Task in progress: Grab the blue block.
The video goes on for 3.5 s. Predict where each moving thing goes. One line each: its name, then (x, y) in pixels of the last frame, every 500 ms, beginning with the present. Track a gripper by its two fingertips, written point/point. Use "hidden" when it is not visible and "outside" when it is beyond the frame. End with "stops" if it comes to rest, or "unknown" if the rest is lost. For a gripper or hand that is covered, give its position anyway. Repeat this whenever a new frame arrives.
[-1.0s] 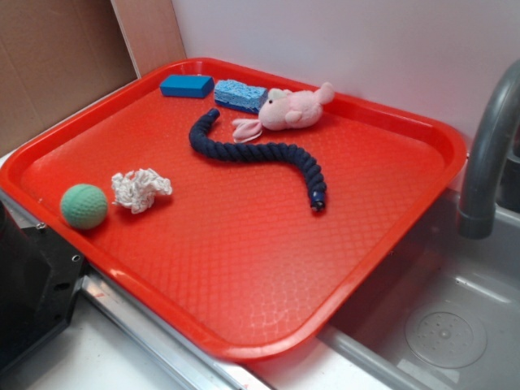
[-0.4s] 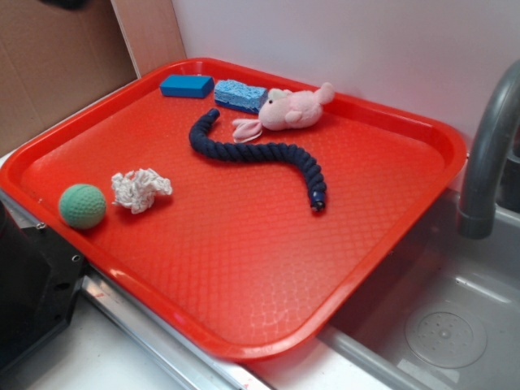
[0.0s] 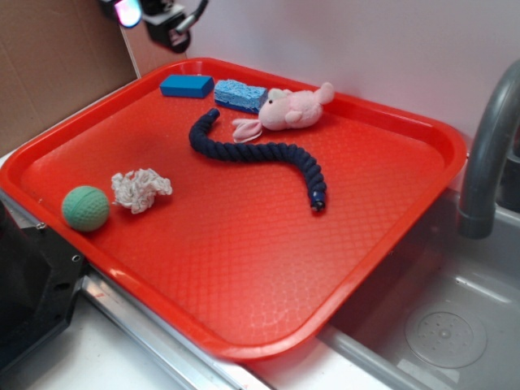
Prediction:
blue block: (187, 86) (187, 86) (187, 86) (187, 86) (185, 85) (179, 88) (164, 93) (148, 68)
robot gripper: (180, 48)/(131, 24) (191, 47)/(148, 22) (194, 60)/(165, 38) (189, 89)/(180, 72) (204, 99)/(193, 80) (205, 103)/(194, 85) (193, 105)/(181, 87) (188, 76)/(164, 60)

